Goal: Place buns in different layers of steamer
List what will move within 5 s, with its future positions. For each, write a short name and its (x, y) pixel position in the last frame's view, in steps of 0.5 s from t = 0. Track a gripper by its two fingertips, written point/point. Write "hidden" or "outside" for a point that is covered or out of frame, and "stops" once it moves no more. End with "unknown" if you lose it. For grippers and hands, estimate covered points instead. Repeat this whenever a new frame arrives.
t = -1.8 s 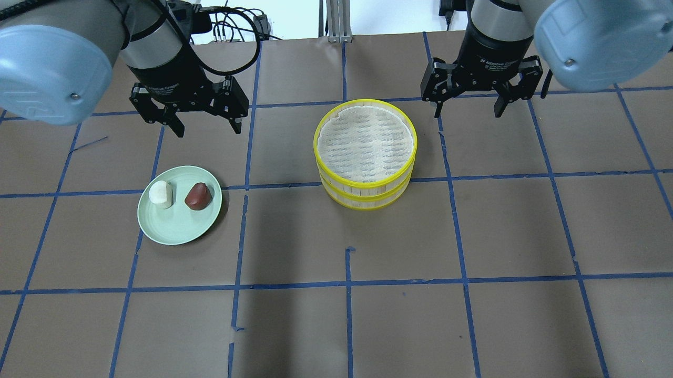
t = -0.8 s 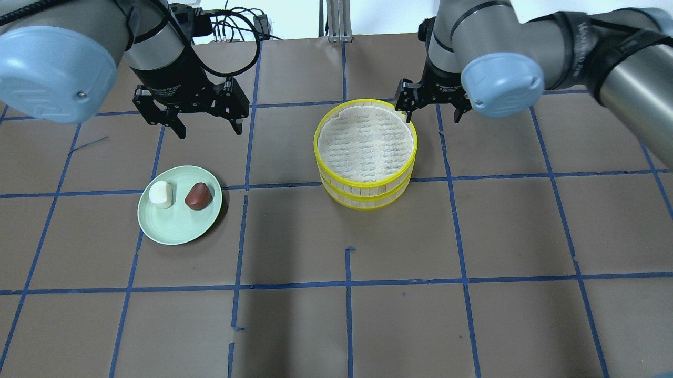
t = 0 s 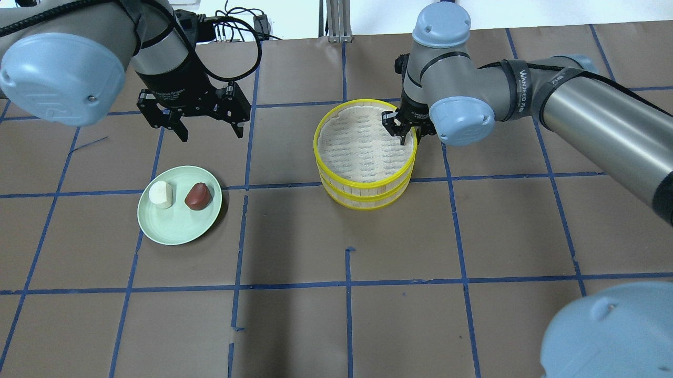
yellow-rimmed steamer layer: (365, 148) (377, 139) (393, 130) (451, 124) (498, 119) (535, 116) (536, 117) (536, 119) stops
white bun: (160, 194) (160, 194) (160, 194) (160, 194) (160, 194) (160, 194) (160, 195) (157, 177) (231, 144) (324, 136) (362, 157)
robot's left gripper: (189, 138)/(239, 134) (190, 139)/(240, 135) (143, 136)/(192, 133) (107, 163)/(148, 159) (123, 191)/(160, 187) (137, 200)/(170, 197) (151, 203)/(166, 202) (153, 187)/(155, 187) (215, 141)/(217, 141) (323, 136)/(326, 134) (365, 156)/(373, 153)
robot's right gripper: (401, 140)/(419, 140) (413, 136)/(416, 136) (444, 122)/(448, 122) (512, 115)/(516, 115) (585, 109)/(590, 109) (597, 109)/(602, 109) (598, 110)/(603, 110) stops

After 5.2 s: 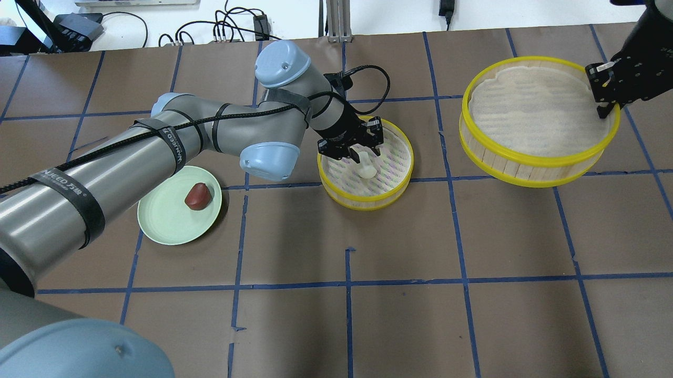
yellow-rimmed steamer layer: (540, 122) (522, 126) (501, 130) (451, 133) (400, 136) (368, 139) (367, 142) (366, 146) stops
reddish-brown bun: (198, 196) (198, 196) (197, 196) (194, 197) (191, 198) (187, 196) (180, 177) (184, 161) (193, 154) (229, 140) (306, 131)
robot's left gripper: (360, 158)/(377, 152) (312, 145)/(348, 133) (218, 147)/(254, 142) (184, 178)/(216, 179) (178, 199)/(207, 201) (186, 201)/(195, 202) (178, 179)/(182, 179) (183, 164)/(187, 164) (194, 158)/(199, 157) (220, 137)/(224, 136) (307, 128)/(311, 127)
robot's right gripper: (601, 114)/(607, 114) (589, 118)/(596, 118) (516, 125)/(521, 125) (434, 130)/(438, 131) (421, 140)/(425, 141) (417, 141)/(421, 142) (416, 142)/(420, 143) (414, 153)/(418, 153) (411, 154)/(415, 155) (407, 142)/(431, 146) (459, 113)/(510, 119)

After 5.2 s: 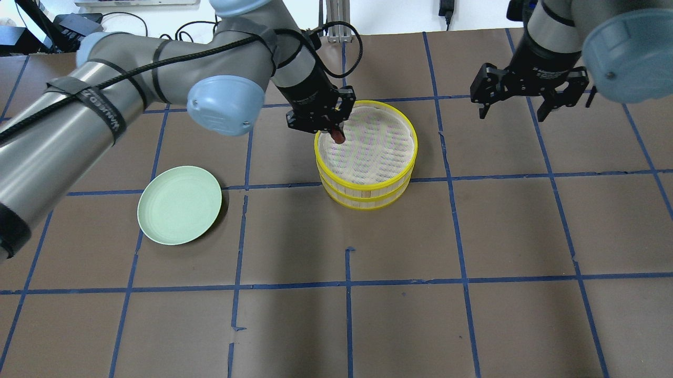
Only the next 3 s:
reddish-brown bun: (335, 133) (354, 144) (348, 149) stops
robot's left gripper: (334, 134)/(339, 132) (358, 146)/(365, 143) (340, 144)/(372, 133) (312, 129)/(350, 118) (208, 128)/(256, 121) (165, 126)/(218, 119) (173, 115)/(225, 108)
robot's right gripper: (481, 114)/(534, 117) (506, 112)/(561, 113) (503, 103)/(558, 105) (503, 99)/(559, 101) (483, 93)/(538, 92) (475, 91)/(530, 89) (455, 104)/(510, 100)

